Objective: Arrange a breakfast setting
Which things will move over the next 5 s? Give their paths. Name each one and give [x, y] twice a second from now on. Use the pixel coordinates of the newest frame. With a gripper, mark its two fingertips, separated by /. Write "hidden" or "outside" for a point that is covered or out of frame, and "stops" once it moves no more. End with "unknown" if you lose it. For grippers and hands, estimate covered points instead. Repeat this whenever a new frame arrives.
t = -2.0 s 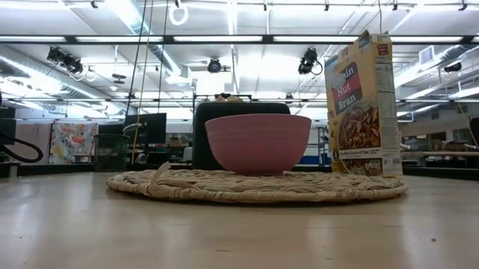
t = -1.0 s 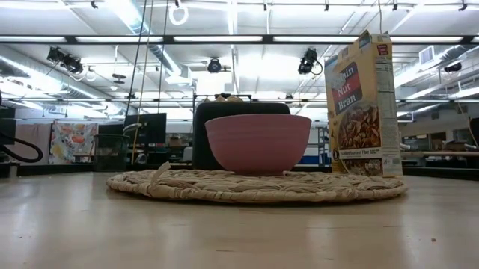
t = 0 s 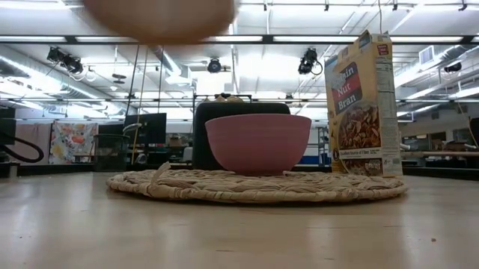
orange plate: [159, 3] [121, 49] [122, 81] [144, 103] [137, 114] [133, 119] [128, 136] [122, 157] [118, 174] [121, 172] [124, 170]
robot's left gripper: outside [80, 46]/[76, 45] [92, 96]/[87, 100] [113, 118]/[108, 122] [109, 129]/[86, 145] [98, 109]/[45, 125] [127, 88]/[71, 93] [132, 72]/[100, 60] [138, 150]/[123, 148] [150, 159]/[147, 155] [159, 158]/[164, 153]

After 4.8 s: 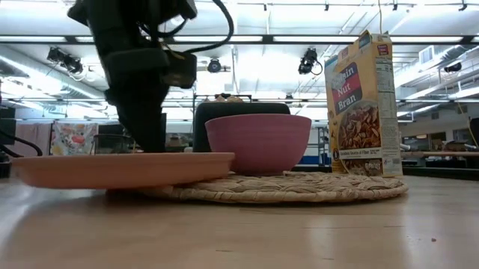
orange plate: [123, 170] [125, 169] [127, 168] [127, 168] [127, 168] [127, 168] [128, 168] [128, 168] [132, 168] [139, 166] [144, 166]
robot's left gripper: [157, 159]/[161, 155] [157, 146]/[160, 136] [189, 112]/[193, 98] [198, 130]/[194, 125] [211, 140]/[209, 136] [218, 141]/[218, 138] [213, 148]/[215, 145] [122, 129]/[113, 118] [47, 161]/[8, 158] [78, 167]/[60, 167] [108, 104]/[96, 93]
robot's right gripper: outside outside [344, 1]/[337, 35] [334, 137]/[325, 142] [307, 141]/[306, 146] [306, 143]/[305, 146] [313, 148]/[311, 149] [358, 125]/[350, 129] [361, 113]/[353, 119] [363, 111]/[356, 118] [367, 62]/[362, 83]

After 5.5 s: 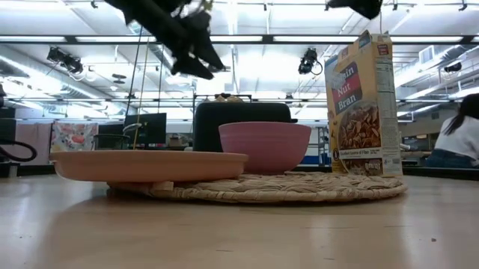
bagel half: [227, 111] [227, 111] [227, 111] [227, 105] [227, 98] [207, 72] [181, 41] [164, 65] [166, 132] [169, 143] [162, 151]
robot's left gripper: [215, 77]/[223, 66] [227, 88]/[231, 82] [231, 103]/[233, 99] [228, 106]/[229, 105] [226, 93]/[227, 93] [221, 44]/[222, 42] outside [171, 79]/[170, 72] [180, 130]/[180, 124] [180, 138]/[181, 129] [183, 134]/[188, 115]
robot's right gripper: outside/[327, 6] outside outside outside outside outside/[322, 5] outside/[318, 6] outside/[313, 3] stops

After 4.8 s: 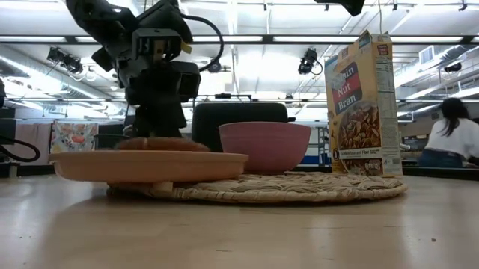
robot's left gripper: [180, 142]/[183, 127] [193, 102]/[197, 73] outside outside outside outside outside outside outside outside outside
robot's right gripper: outside outside outside/[312, 1] outside/[310, 1] outside/[321, 9] outside outside outside outside outside/[328, 3] outside/[328, 3]

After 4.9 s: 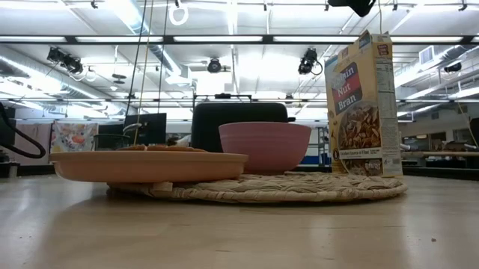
robot's right gripper: outside/[328, 3] outside/[326, 4] outside/[331, 5] outside/[335, 8] outside/[334, 8] outside/[336, 8] outside/[334, 12] outside/[332, 16] outside/[331, 15] outside/[331, 15] outside

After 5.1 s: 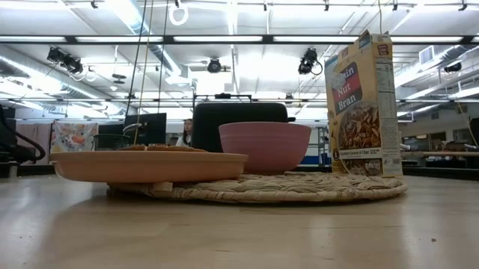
robot's left gripper: outside [163, 9]/[184, 1] [173, 27]/[193, 22] outside outside outside outside outside outside outside outside

